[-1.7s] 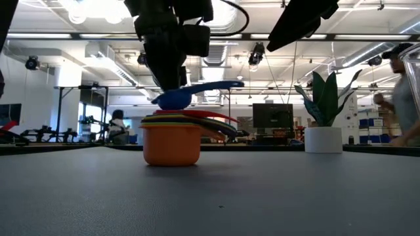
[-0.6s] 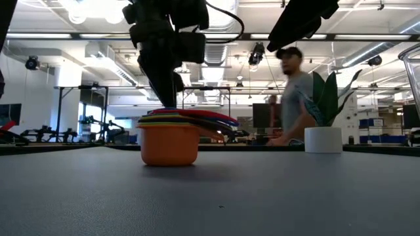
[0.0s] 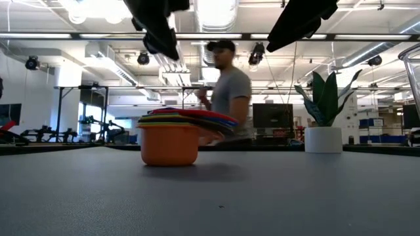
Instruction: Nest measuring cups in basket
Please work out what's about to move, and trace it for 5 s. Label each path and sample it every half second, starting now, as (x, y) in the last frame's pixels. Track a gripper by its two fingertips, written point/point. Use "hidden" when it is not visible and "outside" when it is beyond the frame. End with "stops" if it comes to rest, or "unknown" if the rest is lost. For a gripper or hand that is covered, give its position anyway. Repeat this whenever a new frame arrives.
robot's left gripper: (176, 61)/(173, 50) (167, 36)/(162, 23) (171, 23)/(165, 9) (173, 68)/(172, 60) (191, 98)/(191, 98) (201, 123)/(201, 123) (189, 131)/(189, 131) (192, 124)/(192, 124) (199, 114)/(199, 114) (195, 75)/(195, 75) (170, 39)/(170, 39)
robot's right gripper: (272, 33)/(271, 43) (259, 32)/(261, 42) (232, 50)/(235, 57) (215, 56)/(217, 63) (202, 62)/(202, 62) (218, 106)/(218, 106) (219, 118)/(219, 118) (217, 120)/(217, 120) (218, 119)/(218, 119) (229, 99)/(229, 99) (228, 81)/(228, 81)

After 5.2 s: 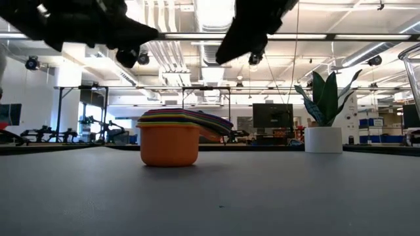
small blue measuring cup: (180, 113) (180, 113) (180, 113) (181, 112) (176, 112) (171, 112) (164, 112) (163, 112) (163, 112) (160, 112) (159, 113)
stack of measuring cups with orange base: (175, 136) (175, 136) (175, 136) (174, 135) (170, 135) (166, 136) (157, 136) (155, 136) stops
robot's left gripper: (158, 33)/(158, 33) (150, 26)/(150, 26) (145, 24)/(145, 24) (147, 32)/(147, 32) stops
robot's right gripper: (225, 53)/(225, 56) (214, 41)/(216, 52) (214, 85)/(212, 93) (218, 107)/(210, 111) (208, 129)/(200, 130) (207, 116)/(199, 119) (218, 112)/(208, 119) (196, 99)/(192, 108) (192, 119)/(191, 126) (193, 129)/(192, 133) (193, 127)/(194, 130)

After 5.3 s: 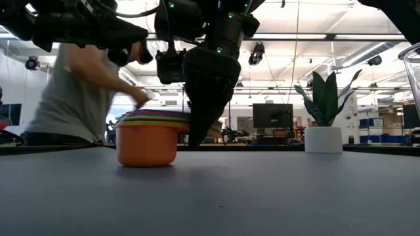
small blue measuring cup: (163, 113) (163, 114) (163, 114) (162, 113) (163, 101) (164, 83) hidden hidden hidden hidden hidden
stack of measuring cups with orange base: (156, 136) (156, 137) (156, 137) (155, 136) (155, 123) (164, 85) (187, 37) (201, 16) (209, 13) (217, 3) (243, 0)
robot's left gripper: (147, 33)/(147, 33) (147, 33)/(147, 33) (147, 33)/(147, 33) (147, 33)/(147, 33) (147, 33)/(147, 33) (147, 34)/(147, 34) (147, 34)/(147, 34) (132, 14)/(132, 14) (102, 1)/(102, 1) (94, 7)/(94, 7) (101, 29)/(101, 29)
robot's right gripper: (199, 130)/(199, 133) (196, 121)/(198, 126) (198, 124)/(199, 125) (203, 138)/(203, 137) (207, 136)/(207, 135) (200, 91)/(201, 93) (222, 54)/(220, 59) (247, 22)/(244, 29) (250, 28)/(246, 36) (260, 18)/(255, 27) (285, 3)/(277, 14)

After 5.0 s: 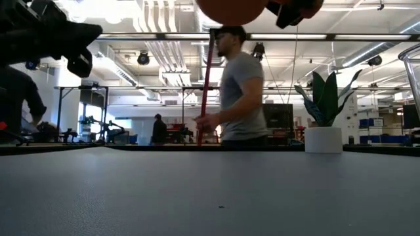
clear plastic basket: (413, 82) (413, 82) (413, 82) (413, 82) (412, 84) (411, 88) stops
robot's left gripper: (101, 29)/(101, 29) (102, 35)/(102, 35) (103, 38)/(103, 38) stops
robot's right gripper: (285, 3)/(277, 14) outside outside outside outside outside outside outside outside outside outside

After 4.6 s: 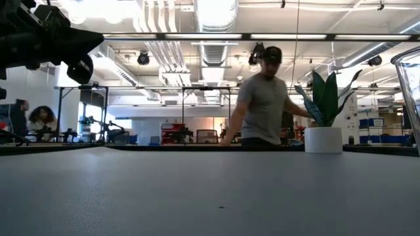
robot's right gripper: outside outside outside outside outside outside outside (417, 14)/(417, 14) (407, 19)/(407, 19) stops

